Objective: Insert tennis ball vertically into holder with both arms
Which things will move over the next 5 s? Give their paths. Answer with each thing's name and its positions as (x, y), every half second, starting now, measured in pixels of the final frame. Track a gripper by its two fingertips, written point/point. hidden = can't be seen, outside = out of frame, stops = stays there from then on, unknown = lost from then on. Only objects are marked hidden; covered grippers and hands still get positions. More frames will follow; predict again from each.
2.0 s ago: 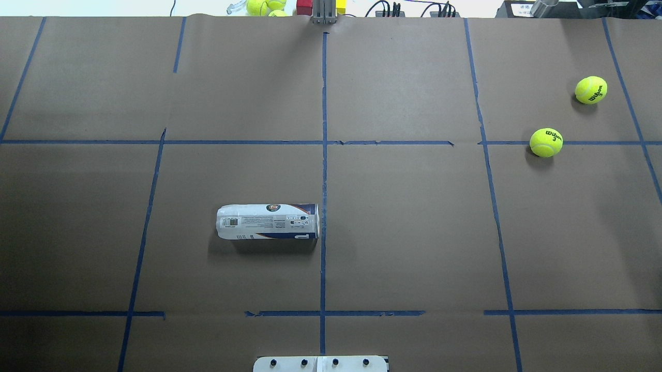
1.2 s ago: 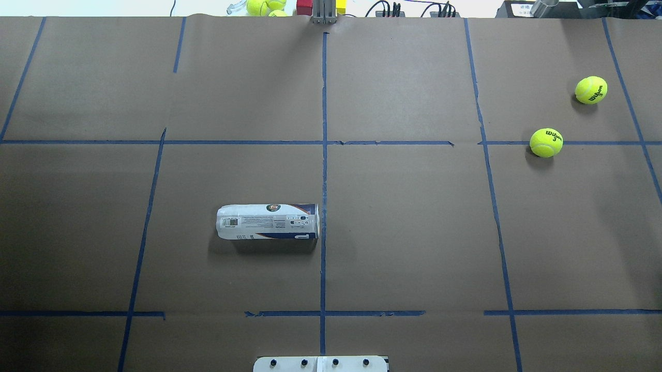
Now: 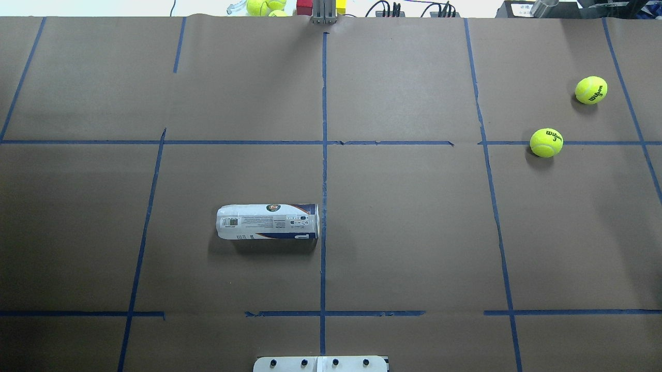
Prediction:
robot's left gripper: outside (79, 73)/(101, 103) (200, 105)/(219, 139) (274, 168)/(292, 207) (291, 177)/(299, 221) (290, 188)/(293, 232) (301, 190)/(305, 232) (301, 196)/(304, 236) stops

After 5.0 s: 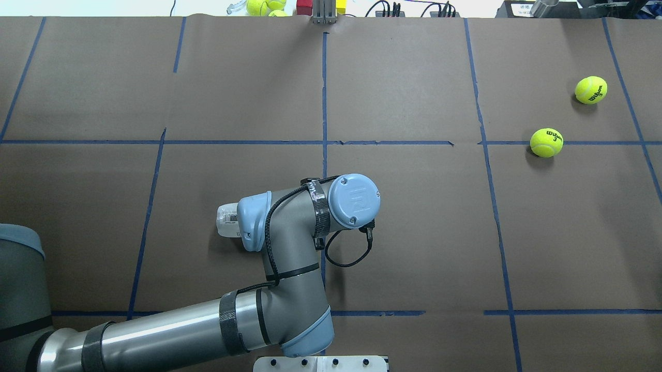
clear tennis ball can: (268, 221) (268, 221) hidden hidden hidden (332, 164) (335, 162) (336, 153) (328, 149) (319, 151) (317, 154)
robot's left gripper: (302, 201)/(303, 237) (299, 203)/(300, 236) (298, 205)/(299, 233) (302, 205)/(303, 229) (319, 178)/(323, 205) (345, 146)/(355, 174) (356, 132)/(370, 160) (349, 125)/(363, 152) (333, 123)/(347, 149) (324, 129)/(337, 153) (322, 134)/(335, 159)

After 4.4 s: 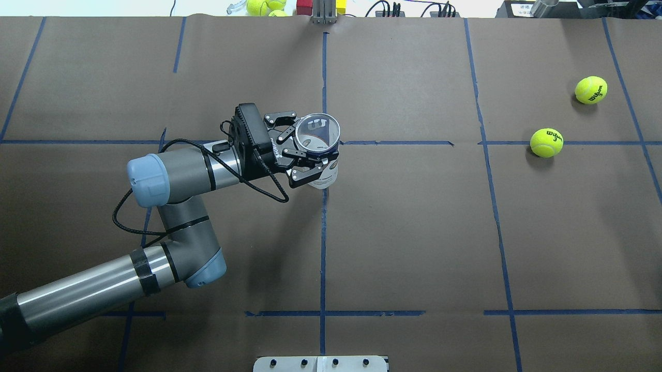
robot's right gripper: outside outside outside outside outside outside (619, 151)/(656, 142) (571, 149)/(607, 139) (543, 144)/(576, 134) (531, 145)/(563, 134) (528, 147)/(557, 136)

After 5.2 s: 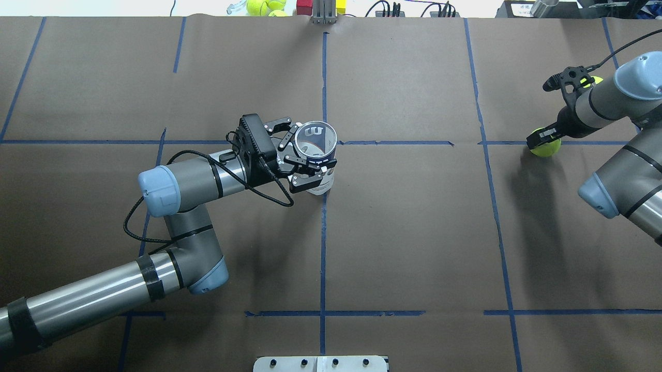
yellow tennis ball: (545, 142) (503, 135) (461, 128) (416, 124) (364, 122) (313, 121) (314, 126) (318, 131) (319, 142) (319, 156) (317, 171)
robot's right gripper: (528, 145)/(551, 137) (508, 130)/(531, 125) (457, 117)/(486, 119) (386, 121)/(420, 128) (312, 104)/(347, 114) (296, 114)/(330, 123) (300, 120)/(333, 128) (304, 124)/(337, 132) (298, 124)/(345, 135) (299, 126)/(346, 136) (318, 126)/(366, 131)

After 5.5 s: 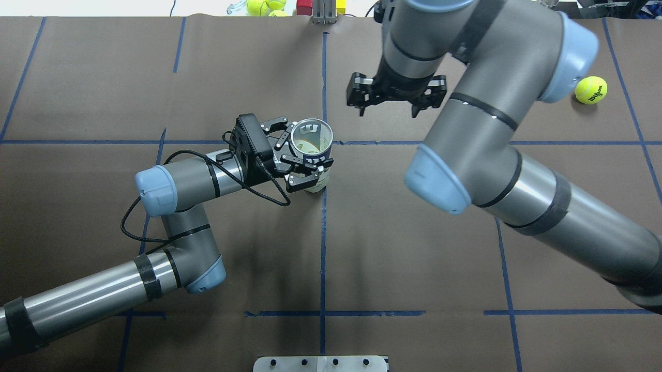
yellow tennis ball: (591, 90) (591, 90) hidden (591, 90) (591, 90) (591, 90) (591, 90) (591, 90) (590, 89) (587, 84) (566, 66)
robot's right gripper: (362, 113)/(410, 114) (419, 102)/(465, 97) (497, 86)/(541, 74) (529, 81)/(565, 66) (565, 84)/(597, 67) (582, 92)/(610, 73) (584, 98)/(612, 79) (579, 99)/(607, 79) (580, 104)/(607, 84) (579, 97)/(599, 82) (555, 78)/(576, 68)

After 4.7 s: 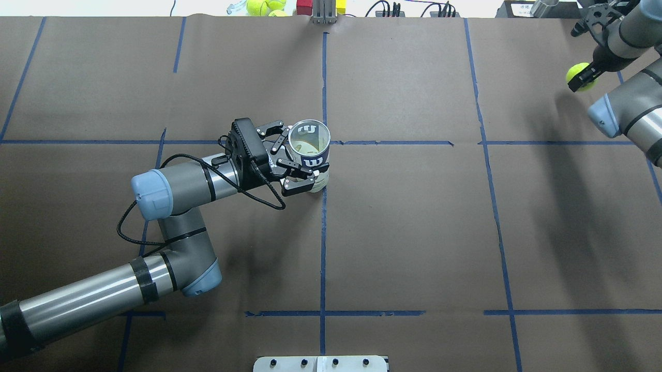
yellow tennis ball: (581, 76) (556, 59) (508, 68) (438, 84) (369, 100) (316, 112) (306, 112) (304, 124) (306, 132) (309, 144) (310, 157)
robot's right gripper: (572, 89)/(592, 75) (542, 70)/(565, 63) (490, 78)/(516, 77) (405, 125)/(438, 129) (336, 125)/(371, 132) (295, 110)/(330, 119) (288, 112)/(322, 121) (290, 124)/(323, 133) (291, 135)/(324, 142) (289, 134)/(330, 143) (286, 134)/(335, 143)

